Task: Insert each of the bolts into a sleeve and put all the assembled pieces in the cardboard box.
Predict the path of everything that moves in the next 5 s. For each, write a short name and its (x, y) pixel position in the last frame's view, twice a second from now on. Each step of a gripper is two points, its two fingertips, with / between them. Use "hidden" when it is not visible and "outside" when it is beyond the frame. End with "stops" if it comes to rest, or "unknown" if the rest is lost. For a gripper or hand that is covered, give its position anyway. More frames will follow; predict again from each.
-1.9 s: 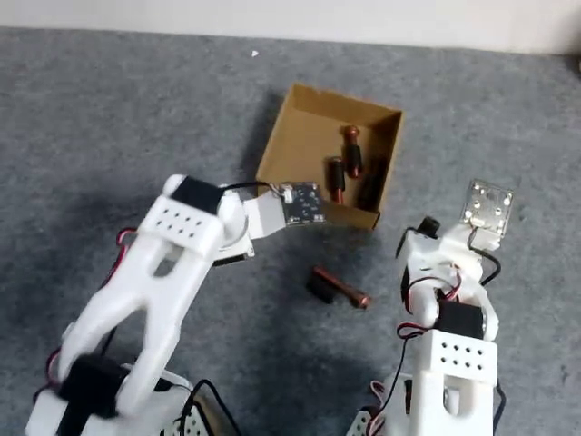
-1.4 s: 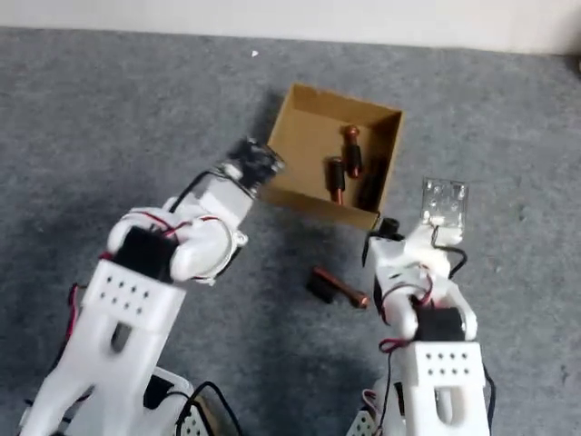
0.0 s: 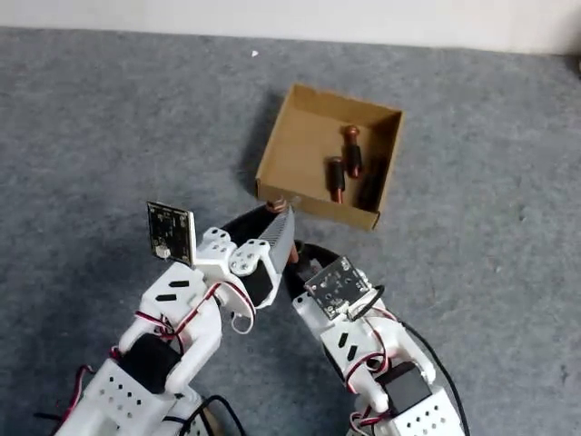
copper bolt: (285, 232) (285, 218) (292, 233) (297, 250) (309, 253) (321, 247) (329, 243) (341, 212) (353, 180) hidden hidden
black sleeve: (298, 254) (299, 257) (301, 258) (301, 259) (310, 255) (321, 250) (329, 246) (341, 215) (352, 183) hidden hidden
left gripper: (275, 208)/(290, 207) (270, 197)/(288, 195) (280, 212)/(298, 212) (284, 231)/(307, 235) (267, 240)/(292, 247) (233, 249)/(252, 256) (193, 265)/(207, 271) (195, 263)/(207, 269) stops
right gripper: (288, 255)/(307, 244) (287, 258)/(307, 246) (290, 257)/(309, 245) (293, 255)/(312, 243) (302, 250)/(322, 239) (313, 246)/(333, 236) (320, 243)/(342, 233) (332, 213)/(353, 205) (343, 182)/(363, 176) (347, 155)/(366, 150) (350, 168)/(369, 163)

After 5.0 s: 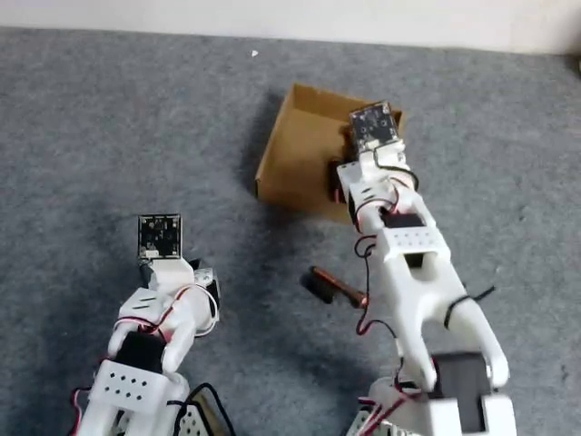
black sleeve: (320, 289) (320, 289) hidden hidden hidden hidden (406, 246) (423, 244) (438, 243) (447, 245) (467, 252)
left gripper: (198, 260)/(208, 265) (198, 260)/(208, 265) (198, 260)/(208, 265) (198, 260)/(208, 265) (198, 260)/(208, 265) (193, 261)/(206, 268) (183, 255)/(202, 271) (224, 262)/(233, 290) (292, 276)/(286, 310) (335, 279)/(326, 310) (342, 283)/(335, 307)
right gripper: (350, 168)/(369, 163) (332, 255)/(356, 245) (318, 289)/(339, 272) (314, 295)/(334, 279) (314, 294)/(328, 281) (329, 280)/(345, 271) (369, 260)/(389, 257) (408, 247)/(431, 251) (422, 243)/(446, 250) (431, 244)/(454, 253) (452, 248)/(475, 260)

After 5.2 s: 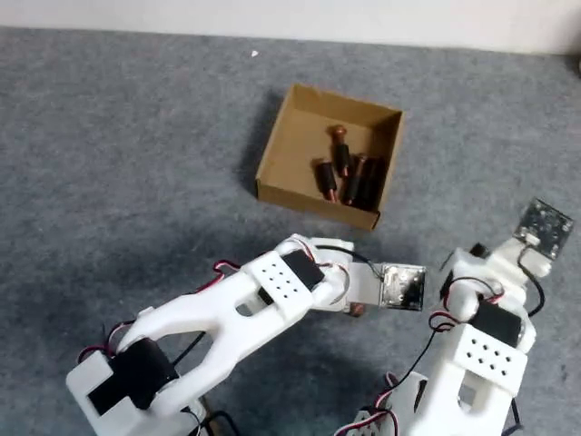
copper bolt: (339, 292) (339, 292) (340, 292) hidden hidden hidden (222, 229) (220, 215) (236, 212) (249, 218) (247, 219)
black sleeve: (476, 255) (507, 263) (507, 263) (507, 263) (503, 259) (445, 236) (346, 229) (291, 237) (267, 251) stops
left gripper: (345, 285)/(339, 306) (346, 292)/(341, 303) (347, 292)/(342, 302) (332, 284)/(329, 294) (269, 271)/(270, 281) (215, 248)/(224, 255) (219, 223)/(232, 226) (211, 207)/(227, 206) (225, 203)/(241, 201) (238, 209)/(254, 208) (236, 209)/(251, 207)
right gripper: (460, 250)/(483, 263) (491, 254)/(514, 271) (491, 254)/(514, 271) (491, 254)/(514, 271) (486, 252)/(509, 267) (428, 235)/(453, 244) (332, 236)/(355, 233) (280, 247)/(301, 237) (257, 260)/(276, 248) stops

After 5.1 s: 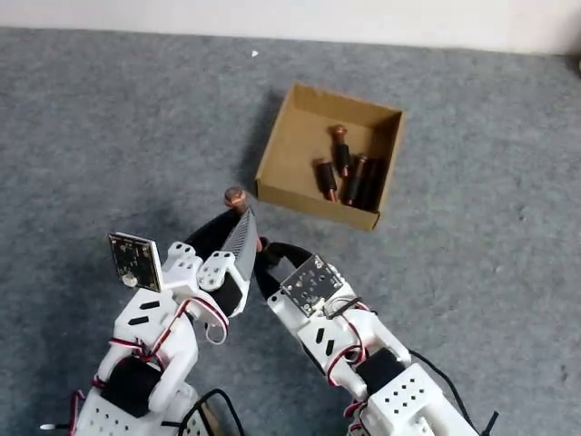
copper bolt: (356, 179) (356, 179) (356, 179) (356, 179) (356, 179) hidden hidden hidden hidden (338, 173) (343, 175)
black sleeve: (353, 189) (353, 189) (353, 189) (353, 189) (353, 189) hidden hidden hidden hidden (335, 183) (339, 184)
copper bolt: (246, 219) (250, 223) (266, 228) (282, 234) (299, 233) (319, 207) (339, 181) (355, 160) hidden hidden (355, 185)
black sleeve: (265, 251) (265, 252) (276, 247) (287, 243) (300, 235) (320, 209) (339, 183) (355, 163) hidden hidden (354, 189)
assembled bolt and sleeve: (341, 151) (341, 151) (341, 151) (341, 151) (341, 151) (341, 151) (341, 151) (340, 151) (333, 150) (328, 149) (328, 149)
assembled bolt and sleeve: (327, 180) (327, 180) (327, 180) (327, 180) (327, 180) (327, 180) (327, 180) (325, 180) (314, 181) (304, 183) (304, 183)
left gripper: (235, 209)/(251, 207) (238, 214)/(254, 213) (239, 227)/(253, 228) (239, 240)/(252, 242) (237, 251)/(248, 254) (226, 254)/(235, 257) (214, 256)/(222, 260) (204, 258)/(212, 263) stops
right gripper: (256, 255)/(273, 243) (256, 254)/(272, 243) (266, 249)/(284, 238) (275, 243)/(296, 232) (287, 234)/(309, 223) (307, 209)/(328, 200) (327, 184)/(348, 177) (344, 163)/(363, 158) (349, 162)/(365, 160) (354, 167)/(366, 166) (357, 202)/(366, 200)

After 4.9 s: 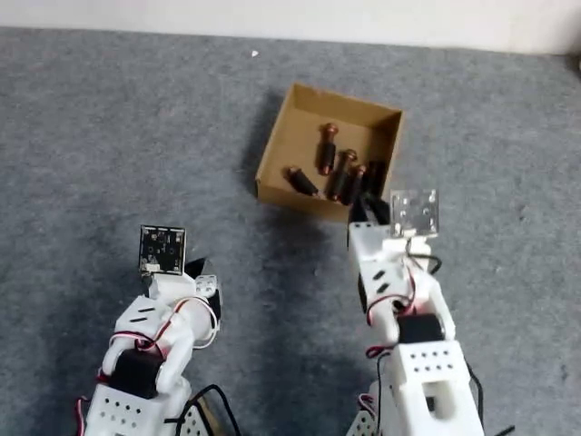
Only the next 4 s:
left gripper: (204, 258)/(212, 263) (204, 258)/(212, 263) (204, 259)/(212, 263) (202, 268)/(209, 273) (196, 289)/(203, 293) (193, 297)/(201, 302) stops
right gripper: (357, 196)/(366, 193) (358, 215)/(366, 213) (357, 244)/(366, 243) (358, 292)/(368, 291) (367, 303)/(377, 303) (372, 307)/(381, 307) stops

